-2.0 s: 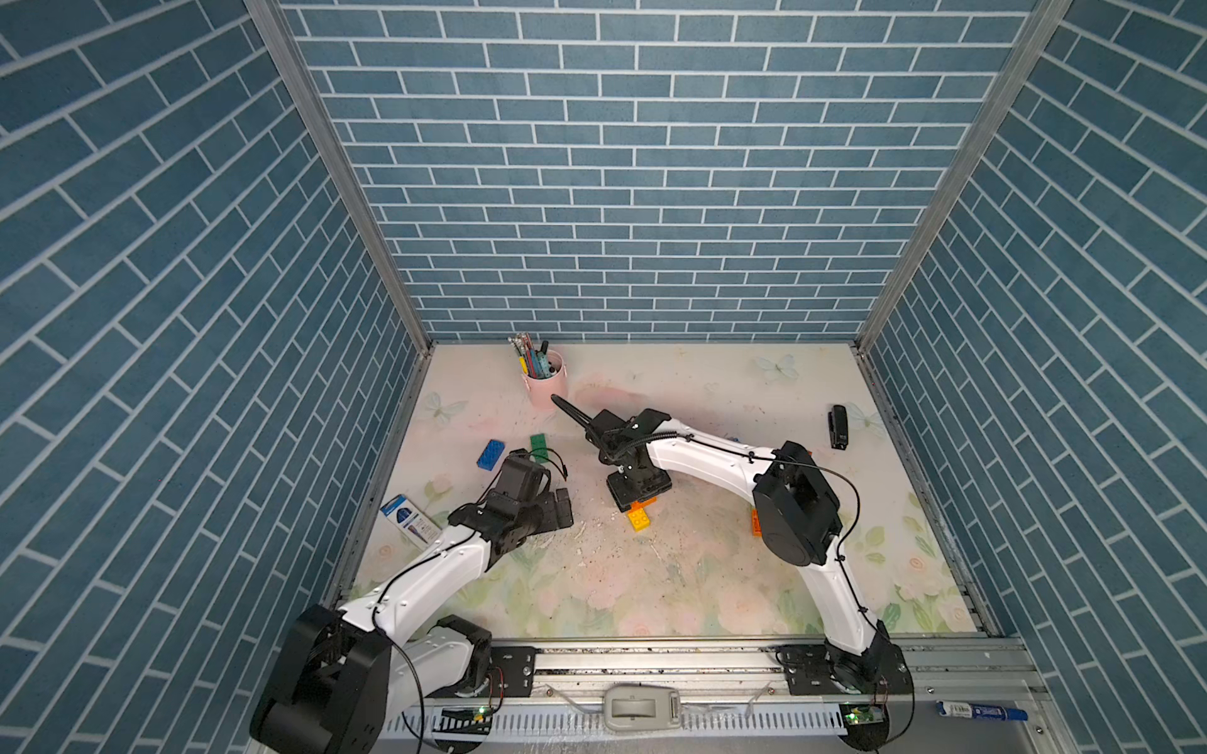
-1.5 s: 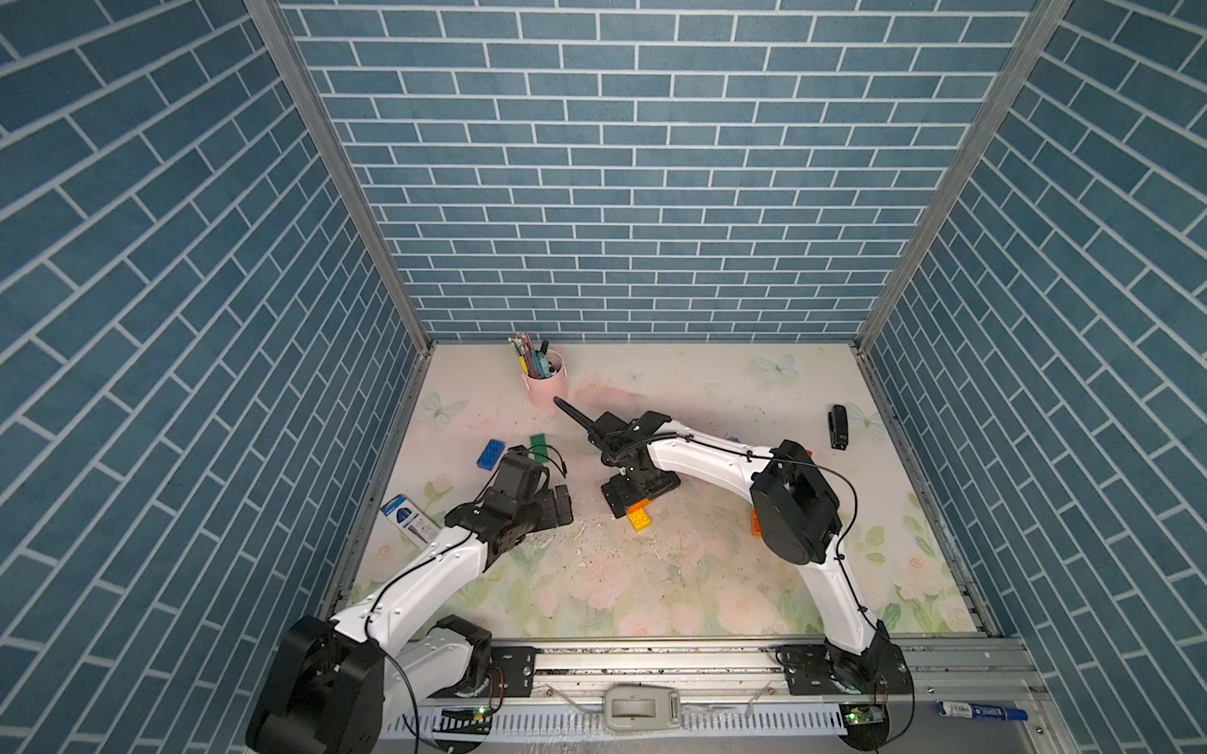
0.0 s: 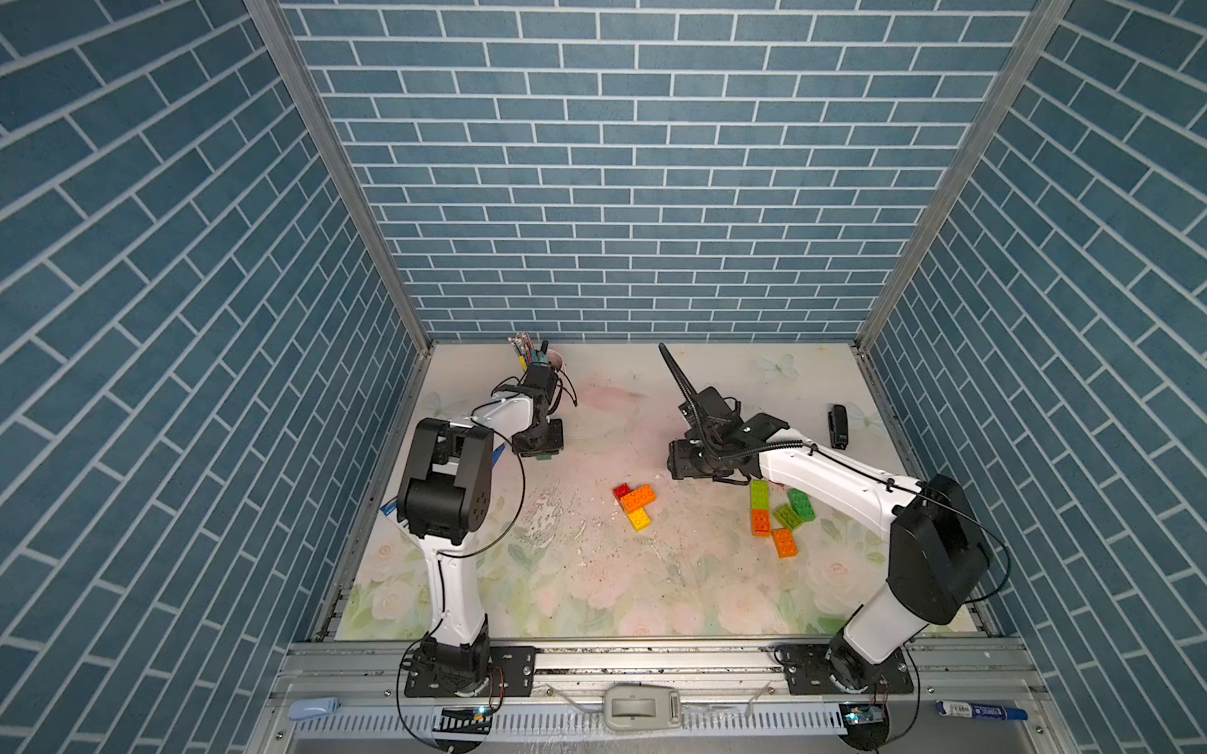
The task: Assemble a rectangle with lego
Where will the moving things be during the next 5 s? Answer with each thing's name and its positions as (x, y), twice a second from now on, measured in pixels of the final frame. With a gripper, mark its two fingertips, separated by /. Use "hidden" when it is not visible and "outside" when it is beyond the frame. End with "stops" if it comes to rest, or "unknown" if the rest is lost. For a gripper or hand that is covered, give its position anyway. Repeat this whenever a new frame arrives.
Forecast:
dark green lego brick: (537, 447) hidden hidden hidden (688, 560) hidden hidden hidden hidden hidden (632, 486)
robot's left gripper: (539, 452)/(553, 451) (573, 490)/(587, 493) (638, 555)/(653, 564) (676, 551)/(699, 577) (578, 463)/(619, 478) (523, 481)/(567, 475) (521, 484)/(565, 476) (513, 480)/(557, 471) (512, 499)/(557, 486) stops
robot's right gripper: (669, 464)/(696, 463) (665, 480)/(690, 477) (709, 489)/(732, 491) (742, 500)/(764, 506) (706, 542)/(743, 532) (677, 564)/(706, 541) (677, 564)/(701, 545) (656, 525)/(681, 507) (624, 476)/(648, 461) (617, 480)/(640, 465) (617, 486)/(640, 471)

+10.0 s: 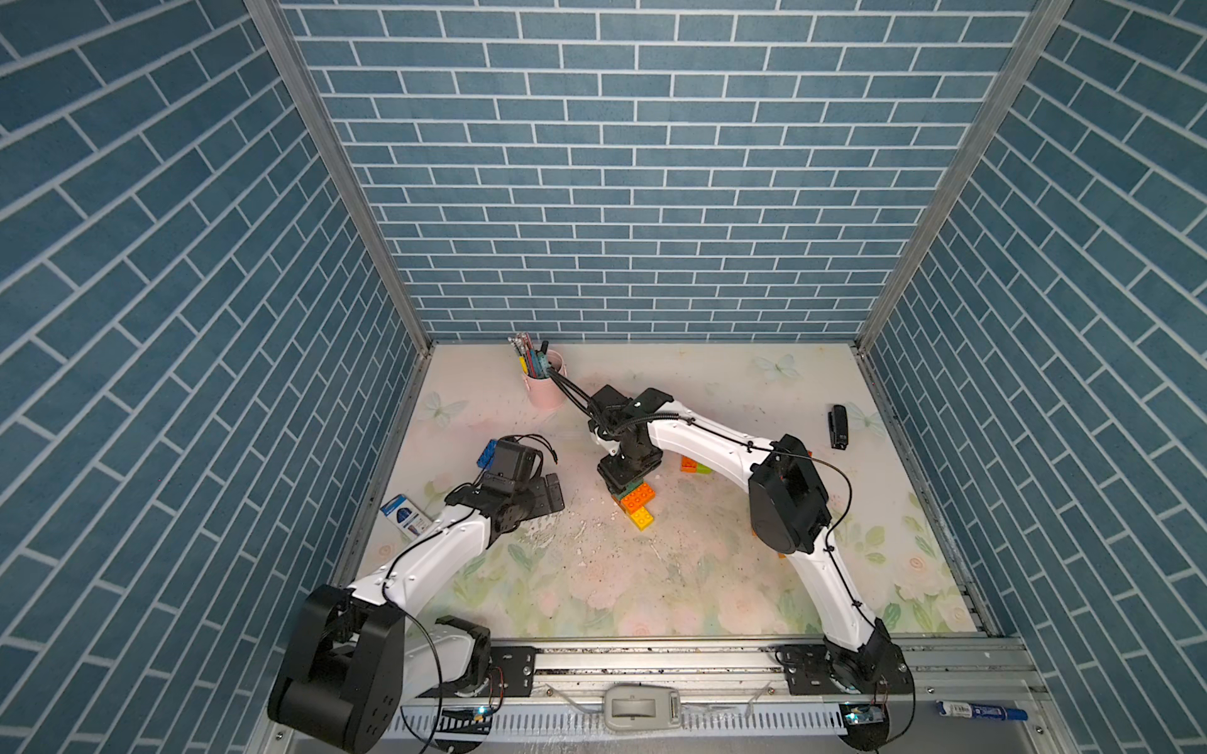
robot's left gripper: (514, 504)/(558, 492) (514, 504)/(558, 491) (514, 504)/(558, 491) (514, 503)/(558, 491) (514, 503)/(557, 491) (515, 503)/(558, 490) (516, 503)/(559, 490) (515, 498)/(559, 486) (514, 493)/(559, 480) (487, 472)/(532, 454) (469, 462)/(510, 451)
robot's right gripper: (612, 490)/(634, 474) (614, 493)/(637, 476) (616, 495)/(638, 478) (616, 497)/(639, 480) (618, 500)/(639, 484) (616, 495)/(638, 479) (617, 498)/(639, 482) (616, 495)/(638, 479) (613, 499)/(640, 480) (614, 462)/(647, 443) (646, 467)/(679, 452)

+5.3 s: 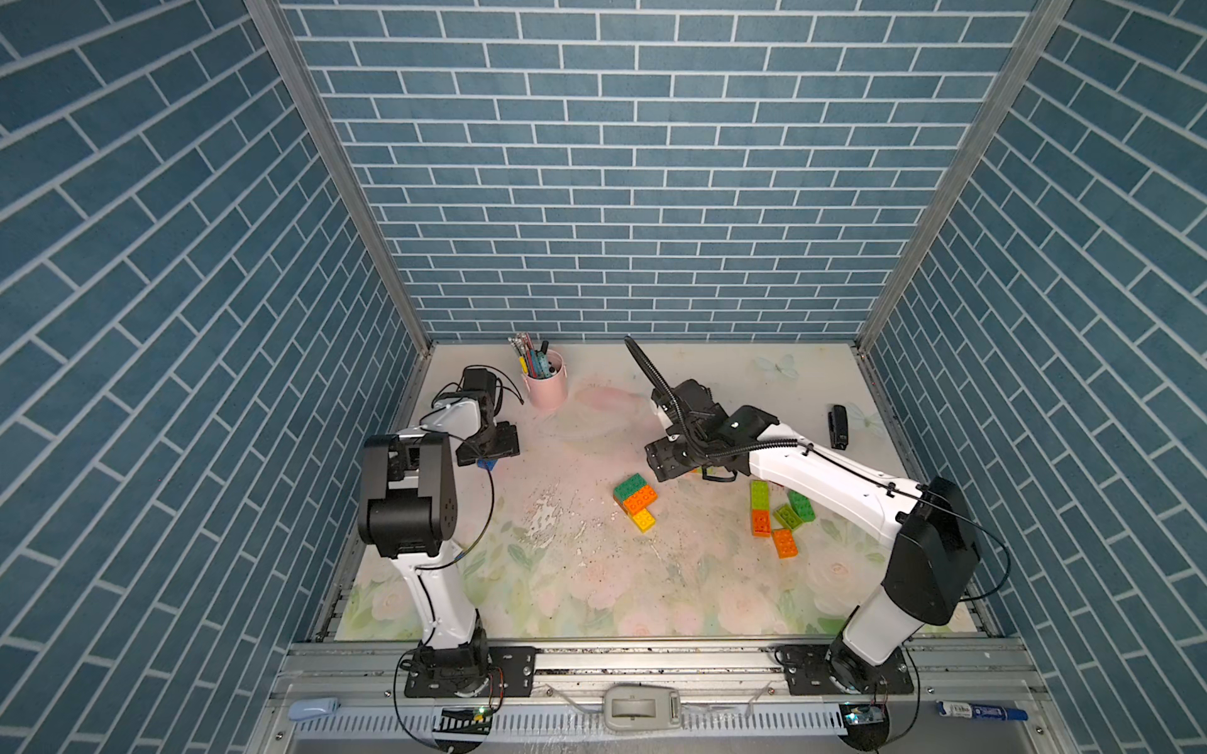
dark blue lego brick: (490, 454) (494, 456) hidden hidden (695, 541) (693, 540) (696, 543) (695, 543) hidden hidden hidden
robot's left gripper: (476, 459)/(511, 452) (490, 459)/(504, 456) (610, 456)/(625, 461) (687, 535)/(702, 545) (637, 481)/(671, 501) (514, 471)/(563, 469) (523, 470)/(571, 467) stops
robot's right gripper: (650, 461)/(682, 447) (652, 459)/(685, 445) (714, 461)/(750, 460) (751, 483)/(786, 494) (733, 505)/(767, 508) (683, 539)/(715, 520) (678, 539)/(707, 520) stops

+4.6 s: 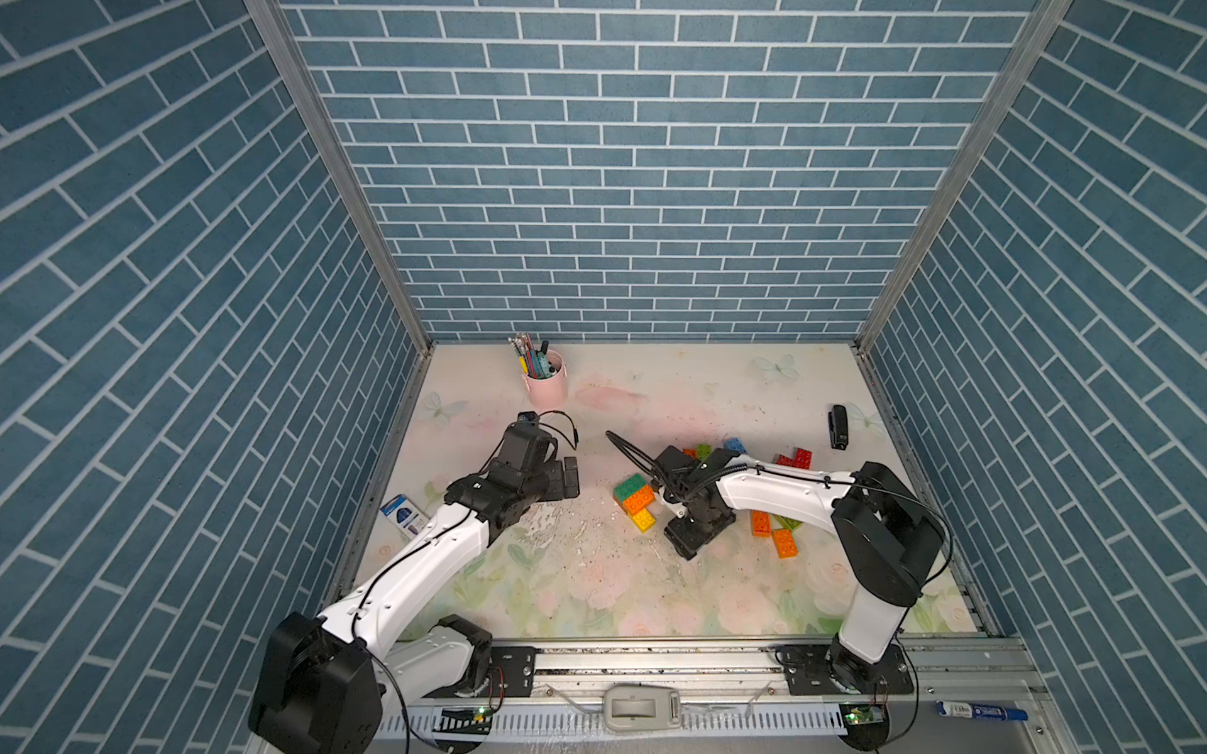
robot's left gripper: (528, 474)/(575, 470) (528, 474)/(574, 471) (532, 513)/(577, 509) stops
robot's right gripper: (681, 553)/(704, 532) (677, 541)/(699, 521) (648, 523)/(669, 503) stops

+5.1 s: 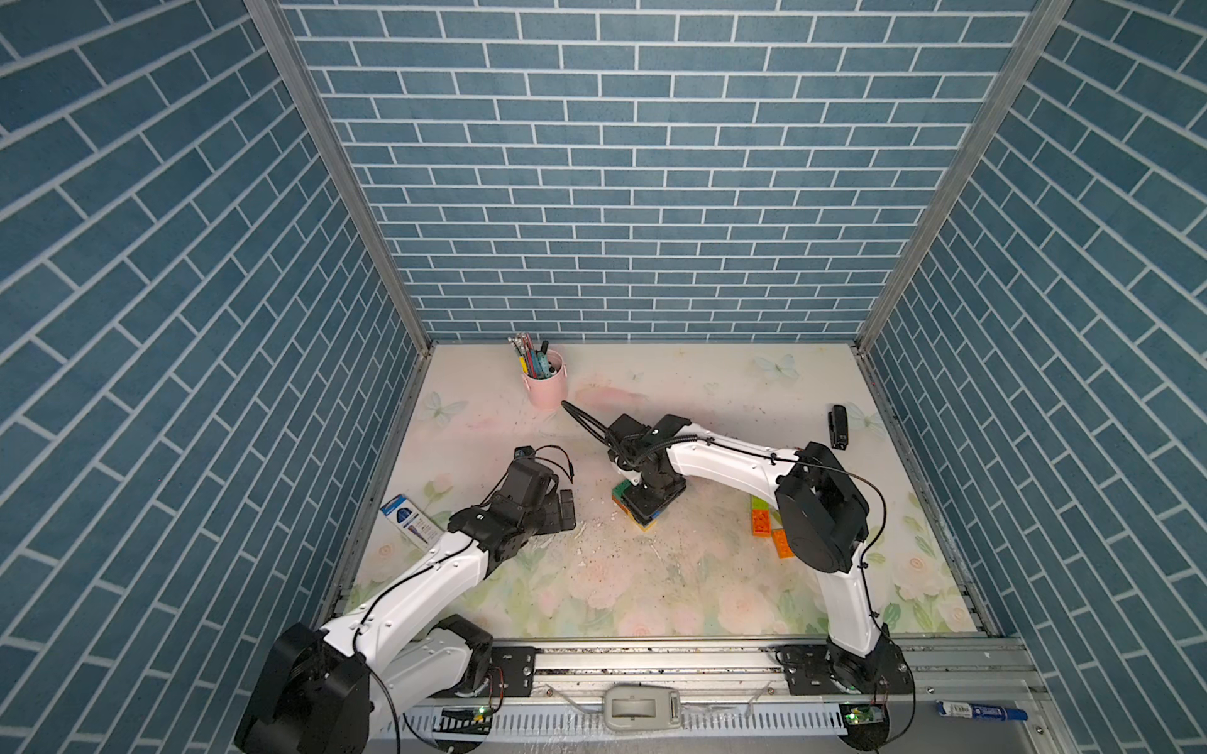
dark green lego brick: (626, 488) (626, 488) (626, 488) (612, 479) (595, 468) (580, 463) (565, 461) (552, 460) stops
dark blue lego brick: (649, 511) (649, 511) (649, 511) (638, 497) (624, 480) (611, 468) (596, 464) (582, 463) stops
orange lego brick: (637, 500) (637, 500) (637, 500) (625, 489) (610, 475) (595, 466) (580, 462) (567, 461) stops
yellow lego brick: (641, 516) (641, 516) (641, 516) (630, 505) (615, 490) (603, 480) (588, 476) (575, 476) stops
red lego brick: hidden hidden hidden hidden (588, 477) (582, 477) (575, 477) hidden (549, 473) stops
robot's left gripper: (524, 509)/(571, 504) (530, 498)/(577, 493) (545, 475)/(588, 467) (528, 473)/(572, 462) (519, 477)/(564, 465) (514, 481)/(559, 469) (513, 481)/(558, 470) (512, 482)/(558, 471) (501, 473)/(549, 461) (605, 491)/(649, 498) (603, 496)/(648, 501)
robot's right gripper: (639, 519)/(661, 500) (636, 508)/(667, 488) (655, 502)/(682, 516) (629, 498)/(649, 519) (614, 471)/(633, 490) (592, 456)/(614, 470) (580, 458)/(602, 470) (563, 458)/(586, 468) (609, 456)/(634, 466) (683, 448)/(704, 446) (670, 455)/(692, 452)

